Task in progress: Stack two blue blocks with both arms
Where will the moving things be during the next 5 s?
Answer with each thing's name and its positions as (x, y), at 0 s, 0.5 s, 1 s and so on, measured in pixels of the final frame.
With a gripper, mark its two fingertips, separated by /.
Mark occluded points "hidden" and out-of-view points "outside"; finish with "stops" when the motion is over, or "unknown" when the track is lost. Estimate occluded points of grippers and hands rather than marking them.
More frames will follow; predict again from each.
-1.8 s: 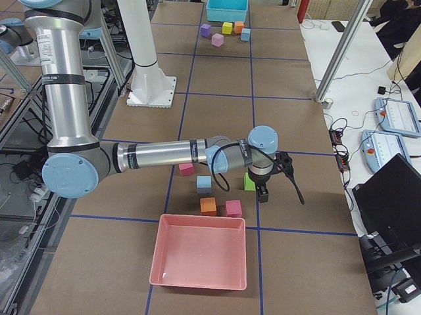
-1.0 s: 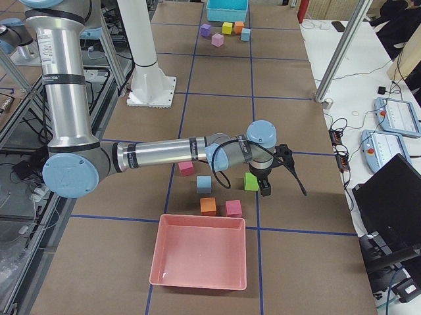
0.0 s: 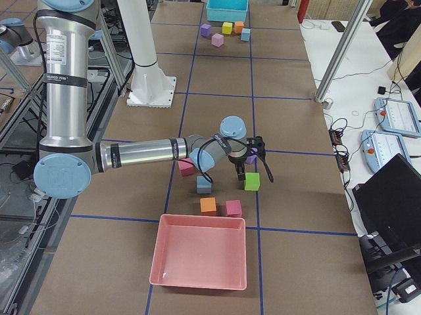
light blue block: (204, 184) (204, 184) (204, 184) (204, 184) (204, 184) (204, 184) (204, 185) (204, 185) (209, 176) (215, 166) (221, 156)
robot's right gripper: (239, 159)/(242, 177) (216, 163)/(218, 180) (203, 167)/(204, 185) (202, 174)/(204, 192) (202, 176)/(204, 193) (202, 177)/(204, 194) (203, 178)/(205, 195) (204, 178)/(205, 194) (205, 180)/(205, 191) (206, 176)/(206, 186) (220, 154)/(220, 164)

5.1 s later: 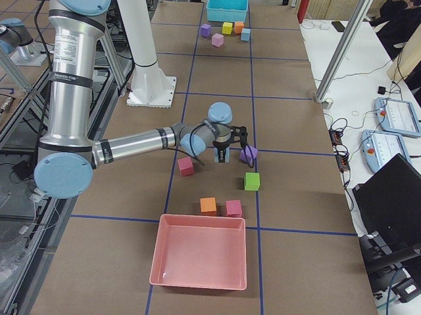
light blue block: (222, 155) (225, 121) (228, 87) (230, 83) (231, 86) (232, 89) stops
robot's left gripper: outside outside outside outside outside outside outside outside outside (249, 2)/(247, 6) (252, 14)/(250, 19)
robot's right gripper: (223, 149)/(223, 159) (239, 102)/(239, 110) (231, 81)/(230, 88) (229, 79)/(229, 85) (232, 84)/(232, 90) (233, 88)/(233, 94) (231, 89)/(232, 95) (231, 88)/(231, 96) (234, 85)/(235, 94) (246, 90)/(248, 102) (259, 116)/(264, 131)

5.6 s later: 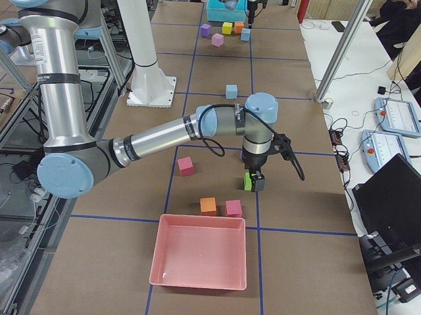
light blue block: (245, 35) (245, 35) (245, 35) (245, 35) (245, 36) (244, 36) (243, 37) (245, 39) (246, 41) (239, 54) (233, 67)
robot's left gripper: (251, 22)/(249, 27) (250, 26)/(248, 31) (249, 31)/(248, 36) (248, 32)/(247, 37) (248, 33)/(246, 38) (246, 35)/(244, 40) (245, 37)/(244, 41) (247, 37)/(246, 40) (248, 41)/(248, 44) (237, 59)/(238, 63) (227, 75)/(230, 80)
robot's right gripper: (250, 166)/(257, 186) (235, 188)/(240, 212) (233, 191)/(237, 215) stops

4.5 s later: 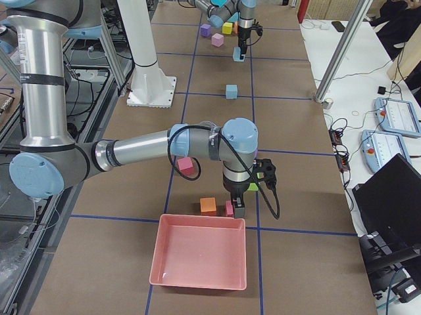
light blue block: (239, 54) (233, 68) (227, 81) (228, 82) (230, 81) stops
robot's left gripper: (236, 60)/(238, 64) (227, 76)/(230, 81) (228, 83)/(230, 88) (229, 82)/(231, 88) (232, 81)/(233, 86) (234, 81)/(235, 87) (234, 82)/(235, 87) (234, 81)/(235, 88) (234, 79)/(235, 87) (240, 66)/(242, 73) (253, 32)/(253, 38)

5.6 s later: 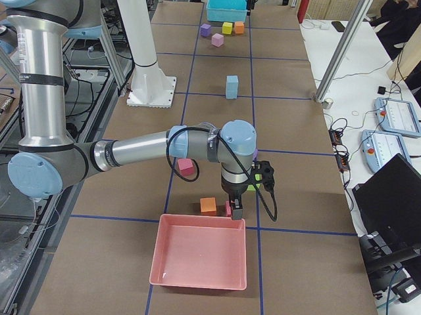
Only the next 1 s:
robot's left gripper: (249, 5)/(246, 11) outside/(243, 1) outside
robot's right gripper: (232, 192)/(236, 216) (237, 190)/(243, 214) (237, 197)/(243, 221)

